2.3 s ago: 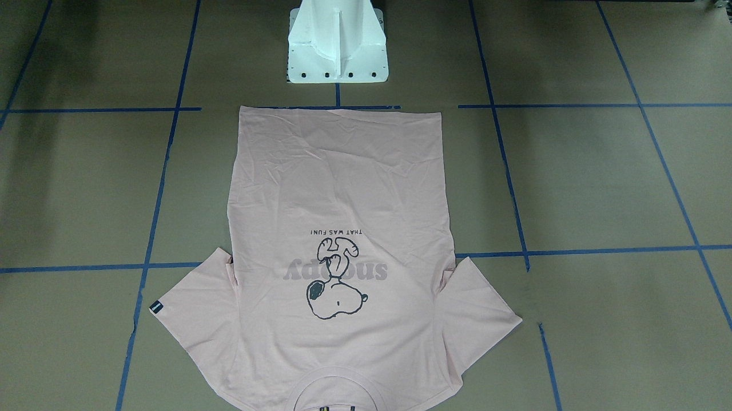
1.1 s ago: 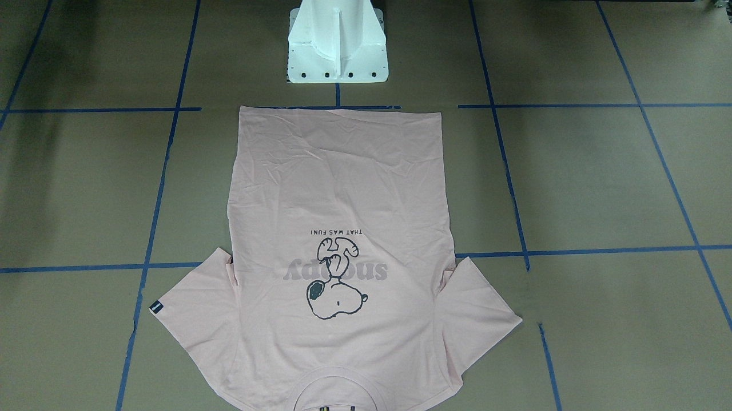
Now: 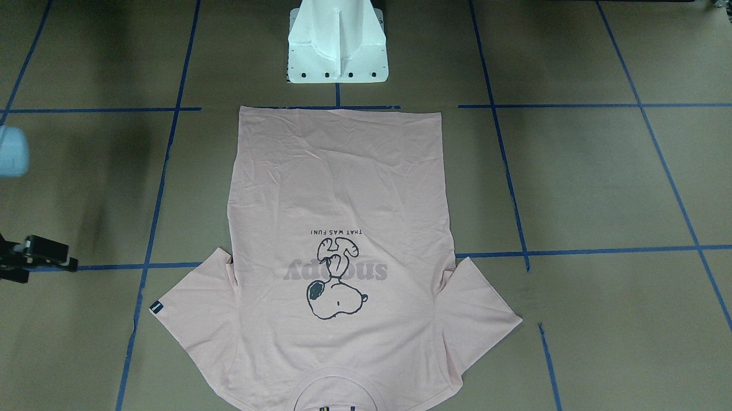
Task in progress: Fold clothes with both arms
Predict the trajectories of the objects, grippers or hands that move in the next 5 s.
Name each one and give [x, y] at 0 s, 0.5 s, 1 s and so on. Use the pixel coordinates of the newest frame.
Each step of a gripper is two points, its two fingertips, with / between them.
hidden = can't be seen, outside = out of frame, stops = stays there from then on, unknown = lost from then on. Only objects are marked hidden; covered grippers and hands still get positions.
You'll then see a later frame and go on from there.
robot's left gripper: outside outside outside outside outside outside outside outside [625, 235]/[584, 226] [559, 315]/[520, 309] [533, 332]/[507, 327]
robot's right gripper: [101, 288]/[53, 298] [164, 317]/[122, 318] [171, 324]/[138, 321] [167, 322]/[142, 319] [163, 320]/[162, 320] [209, 324]/[208, 324] [271, 328]/[267, 328] [318, 322]/[284, 319] [310, 289]/[265, 289] [275, 254]/[232, 257] [272, 253]/[230, 256]

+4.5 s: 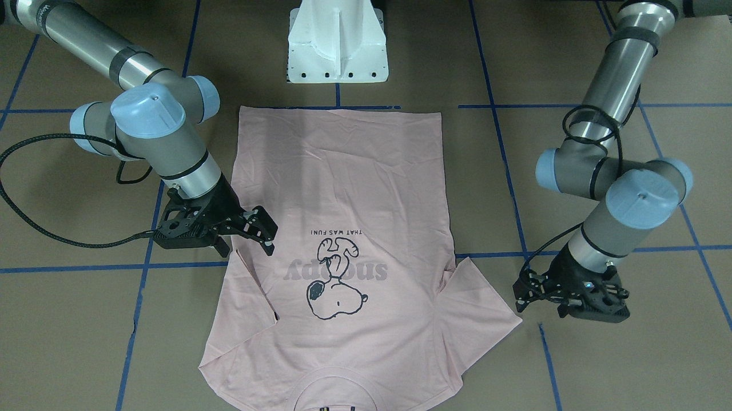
robot's left gripper: [559, 316]/[519, 310] [533, 332]/[507, 327] [512, 329]/[509, 329] [460, 315]/[459, 315] [425, 338]/[425, 338] [414, 328]/[406, 327] [418, 259]/[390, 250] [439, 212]/[414, 203] stops
robot's right gripper: [275, 254]/[232, 257] [272, 253]/[230, 256] [274, 253]/[232, 256] [274, 253]/[232, 256] [273, 254]/[231, 256] [275, 253]/[233, 255] [291, 212]/[256, 210] [292, 142]/[262, 134] [275, 112]/[251, 101] [260, 116]/[242, 106] [256, 120]/[238, 110]

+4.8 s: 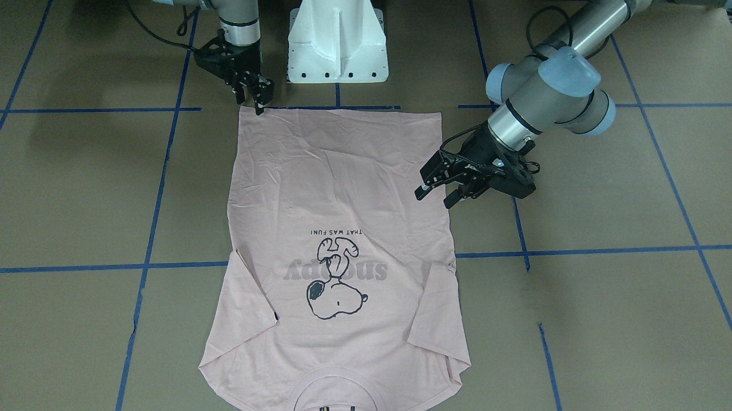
robot's left gripper: [443, 208]/[416, 199] [443, 208]/[416, 199] [443, 208]/[416, 199] [442, 206]/[415, 197] [455, 157]/[429, 152] [449, 126]/[424, 128] [446, 120]/[421, 124] [446, 120]/[424, 124] [439, 122]/[430, 124] [431, 110]/[431, 110] [417, 72]/[416, 72]
robot's right gripper: [257, 119]/[239, 109] [254, 121]/[238, 111] [250, 120]/[236, 112] [248, 112]/[248, 112] [252, 107]/[252, 106] [250, 109]/[250, 109] [250, 109]/[250, 109] [250, 109]/[250, 109] [251, 109]/[251, 108] [249, 107]/[249, 107] [237, 85]/[236, 85]

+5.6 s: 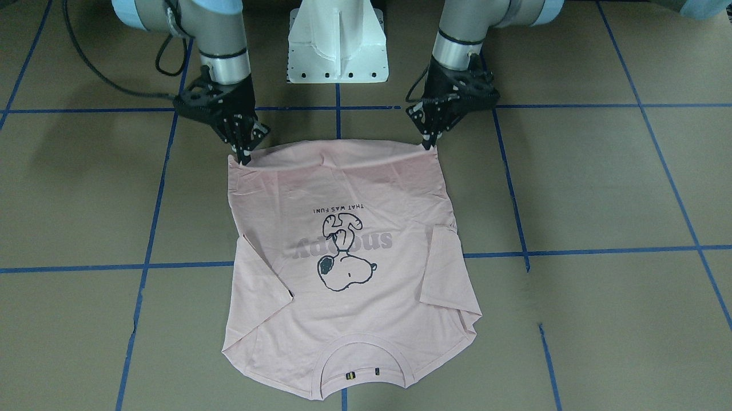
pink Snoopy T-shirt: [347, 258] [349, 271] [351, 283] [352, 296] [352, 296] [352, 296] [352, 296] [352, 296] [352, 296] [352, 296] [321, 249]
robot's left gripper: [426, 144]/[425, 144] [461, 252]/[460, 252] [475, 298]/[475, 298] [483, 312]/[483, 312] [482, 314]/[480, 314] [477, 308]/[465, 309] [485, 299]/[472, 301] stops
robot's right gripper: [248, 158]/[247, 158] [240, 266]/[239, 266] [234, 328]/[233, 327] [232, 351]/[231, 351] [238, 355]/[232, 352] [262, 326]/[223, 315] [259, 236]/[225, 227] [251, 227]/[230, 220] [241, 225]/[234, 223] [231, 216]/[231, 216] [223, 160]/[223, 160]

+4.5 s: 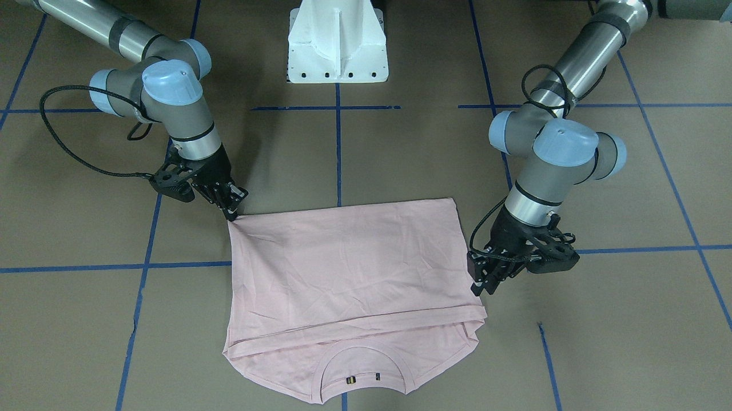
pink Snoopy T-shirt: [352, 296] [321, 248] [290, 201] [275, 174] [275, 166] [274, 158] stops
robot's left gripper: [486, 295]/[473, 296] [486, 295]/[473, 296] [482, 292]/[469, 294] [472, 285]/[459, 286] [450, 258]/[438, 259] [433, 196]/[418, 198] [409, 166]/[393, 170] [404, 155]/[388, 161] stops
robot's right gripper: [231, 215]/[231, 215] [223, 160]/[223, 160] [221, 95]/[221, 95] [236, 27]/[234, 27] [255, 30]/[228, 26] [216, 97]/[188, 91] [161, 172]/[131, 167] [160, 196]/[129, 189] [158, 198]/[128, 190] stops

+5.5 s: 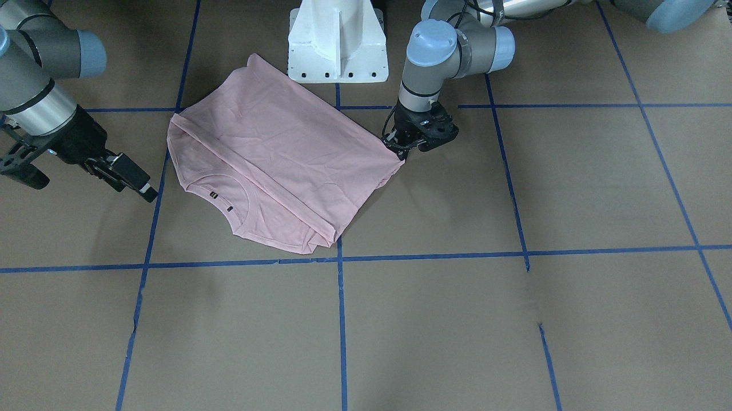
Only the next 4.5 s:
pink Snoopy T-shirt: [276, 158] [313, 182] [339, 223] [344, 233] stops
robot's left gripper: [400, 160]/[400, 160] [428, 211]/[428, 211] [428, 305]/[428, 305] [446, 319]/[431, 324] [446, 279]/[432, 281] stops
robot's right gripper: [155, 201]/[125, 192] [155, 200]/[125, 191] [155, 199]/[125, 191] [194, 188]/[163, 181] [278, 157]/[252, 150] [313, 138]/[287, 130] [314, 142]/[290, 134] [311, 144]/[291, 137] [309, 145]/[291, 137] [304, 144]/[295, 140]

